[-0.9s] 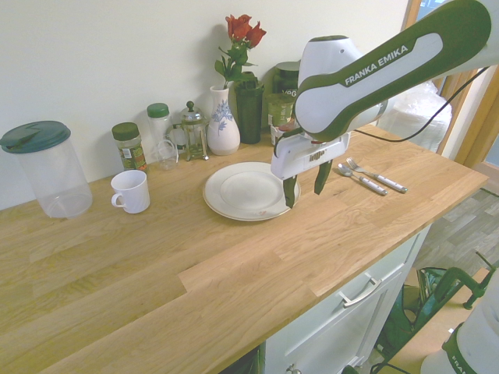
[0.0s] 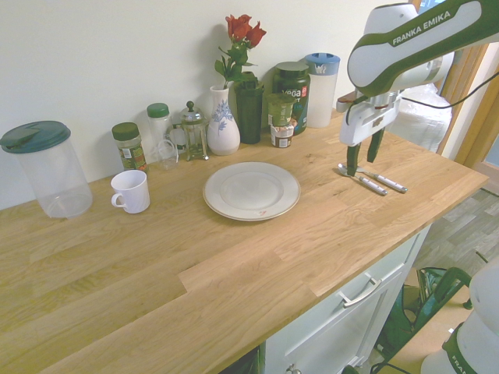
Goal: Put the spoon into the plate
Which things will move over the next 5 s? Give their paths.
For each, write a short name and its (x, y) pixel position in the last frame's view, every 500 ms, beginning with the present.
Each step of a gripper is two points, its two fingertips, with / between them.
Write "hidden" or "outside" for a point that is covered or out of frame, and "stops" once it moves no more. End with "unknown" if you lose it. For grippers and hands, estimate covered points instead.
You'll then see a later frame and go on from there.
spoon with white handle: (362, 179) (362, 179) (362, 179) (360, 181) (358, 182) (348, 170) (305, 172) (260, 176) (244, 181) (241, 187) (243, 188)
gripper: (372, 161)/(355, 173) (387, 175)/(369, 186) (374, 182)/(357, 193) (369, 183)/(357, 191) (365, 186)/(361, 188) (356, 176)/(356, 176) (296, 163)/(295, 163) (261, 178)/(260, 178) (253, 183)/(252, 183) (248, 190)/(248, 190) (250, 190)/(249, 190)

